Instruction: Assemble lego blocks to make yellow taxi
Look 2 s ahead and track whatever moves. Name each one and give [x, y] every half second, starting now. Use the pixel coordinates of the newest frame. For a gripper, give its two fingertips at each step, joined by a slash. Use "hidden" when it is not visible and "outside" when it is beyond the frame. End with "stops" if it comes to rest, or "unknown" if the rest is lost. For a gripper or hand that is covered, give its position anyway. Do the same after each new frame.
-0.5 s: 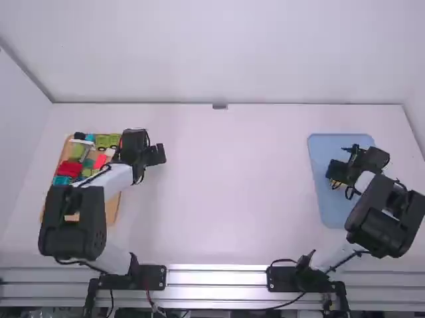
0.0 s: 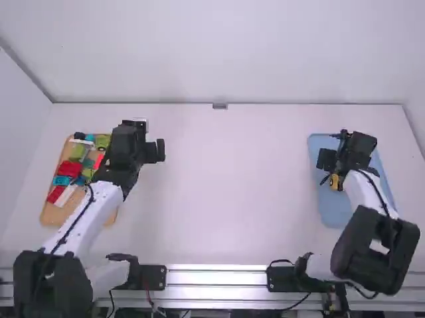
robot's left gripper: [134, 141]/[162, 141] [127, 128]/[159, 133] [119, 148]/[142, 149] [129, 174]/[140, 175] [136, 182]/[139, 182]
robot's right gripper: [324, 156]/[353, 160] [303, 137]/[334, 135] [296, 143]/[319, 143] [298, 171]/[310, 171] [298, 189]/[300, 190]

